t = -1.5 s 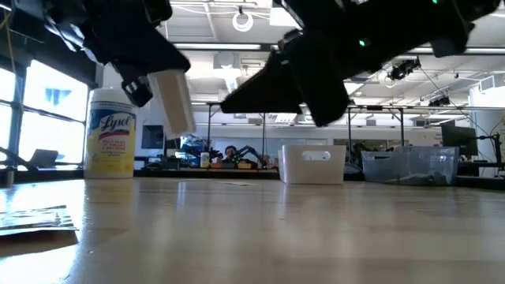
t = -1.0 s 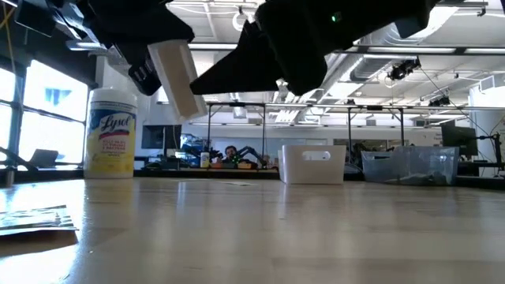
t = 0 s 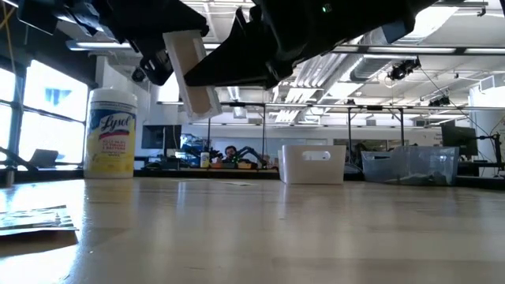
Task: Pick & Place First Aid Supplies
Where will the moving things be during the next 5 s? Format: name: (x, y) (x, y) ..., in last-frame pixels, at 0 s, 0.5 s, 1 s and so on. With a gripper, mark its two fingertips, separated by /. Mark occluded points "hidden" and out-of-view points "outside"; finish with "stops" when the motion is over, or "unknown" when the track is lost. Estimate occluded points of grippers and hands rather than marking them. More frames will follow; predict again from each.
narrow wrapped adhesive bandage: (192, 76) (265, 99) (338, 123) (411, 147) (416, 164) hidden hidden hidden hidden hidden hidden
robot's left gripper: (209, 27)/(207, 22) (215, 41)/outside (216, 44)/(202, 2) (213, 53)/(199, 13) (213, 59)/(200, 21) (221, 115)/(228, 97) (228, 147)/(242, 138) (232, 152)/(246, 144) (242, 171)/(258, 170) (237, 187)/(251, 187) (237, 189)/(240, 189)
robot's right gripper: (190, 81)/(190, 81) (273, 102)/(273, 102) (373, 103)/(373, 103) (413, 135)/(413, 135) (408, 144)/(414, 138) (364, 116)/(370, 111) (312, 86)/(318, 89) (317, 72)/(319, 81) stops

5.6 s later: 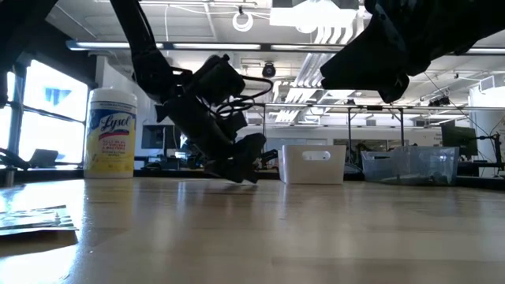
white square first aid packet: (234, 184) (229, 184) (229, 184) (238, 178) (253, 163) (265, 149) (276, 134) (287, 120) (318, 117) (355, 117) (392, 117)
robot's left gripper: (242, 185)/(256, 185) (238, 173)/(253, 174) (228, 185)/(244, 187) (232, 201)/(239, 202) (245, 183)/(246, 183) (264, 143)/(264, 143) (275, 125)/(275, 125) (285, 110)/(285, 109) (276, 96)/(279, 87) (227, 80)/(225, 65) (229, 79)/(228, 63)
robot's right gripper: (321, 74)/(322, 84) (322, 76)/(323, 86) (322, 76)/(323, 86) (323, 77)/(324, 88) (325, 85)/(326, 93) (317, 73)/(312, 84) (280, 117)/(284, 121) (282, 122)/(283, 125) (285, 124)/(285, 124) (352, 109)/(352, 109) (392, 118)/(392, 118)

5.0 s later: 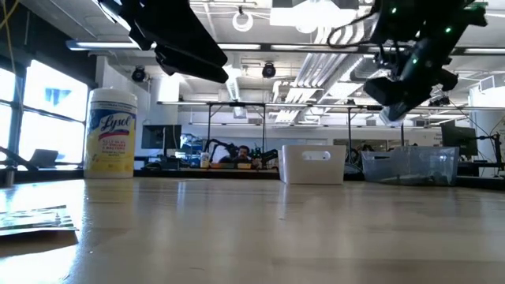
white square first aid packet: (392, 117) (408, 123) (420, 125) (412, 136) (406, 159) stops
small white bandage packet: (192, 181) (192, 181) (192, 181) (192, 181) (192, 181) (192, 181) (192, 181) (195, 179) (194, 178) (205, 154) (205, 124)
robot's left gripper: (229, 79)/(228, 63) (229, 81)/(231, 66) (201, 133)/(215, 129) (202, 143)/(216, 139) (195, 145)/(209, 143) (191, 165)/(205, 164) (187, 177)/(200, 178) (188, 182)/(198, 183) (190, 183)/(195, 183) (204, 160)/(205, 160) (222, 93)/(222, 93)
robot's right gripper: (392, 118)/(392, 118) (411, 137)/(417, 134) (402, 126)/(413, 121) (403, 141)/(421, 138) (396, 140)/(415, 137) (358, 108)/(373, 110) (342, 64)/(352, 77) (320, 16)/(323, 39) (321, 11)/(323, 35) (322, 15)/(324, 37) (296, 32)/(300, 47)

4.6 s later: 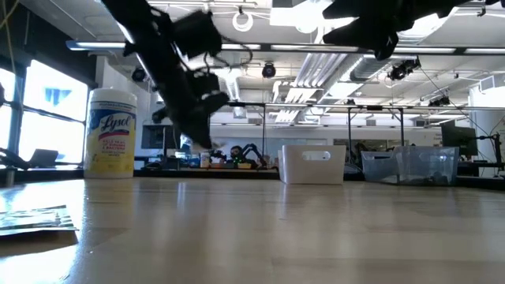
small white bandage packet: (208, 148) (205, 119) (202, 90) (200, 61) (208, 65) (216, 70) (306, 74) (374, 108) (394, 142) (397, 158) (396, 159)
robot's left gripper: (209, 149)/(210, 149) (218, 77)/(218, 77) (211, 56)/(211, 56) (212, 58)/(212, 58) (212, 59)/(213, 59) (208, 57)/(215, 56) (191, 52)/(191, 42) (191, 53)/(190, 43) (189, 55)/(187, 41) (186, 55)/(183, 37) (187, 52)/(184, 33)
robot's right gripper: (322, 18)/(323, 39) (285, 32)/(291, 49) (225, 27)/(236, 50) (218, 50)/(232, 69) (220, 55)/(221, 56) (231, 61)/(231, 61) (311, 62)/(311, 62) (374, 106)/(374, 106) (406, 134)/(410, 131) (417, 127)/(430, 120) (380, 123)/(391, 123)

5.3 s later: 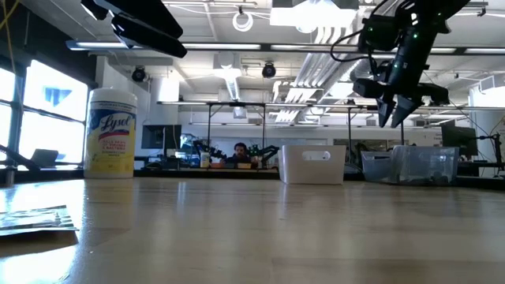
large wrapped adhesive bandage: (33, 220) (33, 220) (33, 220) (33, 220) (33, 220) (33, 220) (33, 221) (22, 226) (35, 220) (69, 150) (107, 45)
robot's left gripper: (187, 53)/(183, 35) (187, 53)/(183, 35) (187, 53)/(183, 35) (173, 29)/outside (81, 70)/(11, 22) (77, 143)/outside (66, 217)/outside (56, 243)/outside (53, 244)/(5, 263) (62, 238)/(58, 239) (127, 45)/(123, 44)
robot's right gripper: (383, 127)/(393, 127) (388, 149)/(398, 147) (407, 159)/(417, 155) (401, 127)/(411, 124) (348, 93)/(355, 98) (332, 77)/(338, 85) (328, 77)/(335, 85) (328, 77)/(335, 85) (328, 76)/(334, 84) (323, 69)/(328, 79) (266, 29)/(264, 42)

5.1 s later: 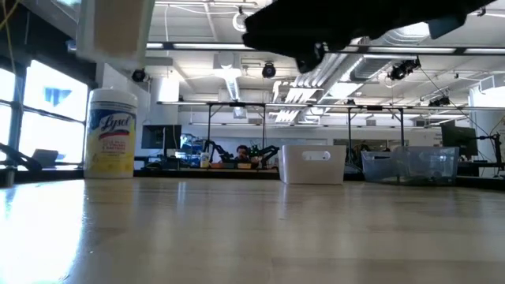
large wrapped adhesive bandage: (115, 24) (167, 2) (170, 2) (222, 20) (273, 38) (342, 71) (404, 123) (418, 153) (417, 164) stops
robot's right gripper: (248, 25)/(246, 38) outside outside outside (215, 37)/(215, 38) (354, 91)/(354, 90) (414, 123)/(414, 122) (413, 140)/(421, 132) (382, 105)/(389, 103) (339, 67)/(344, 70) (335, 67)/(341, 70)

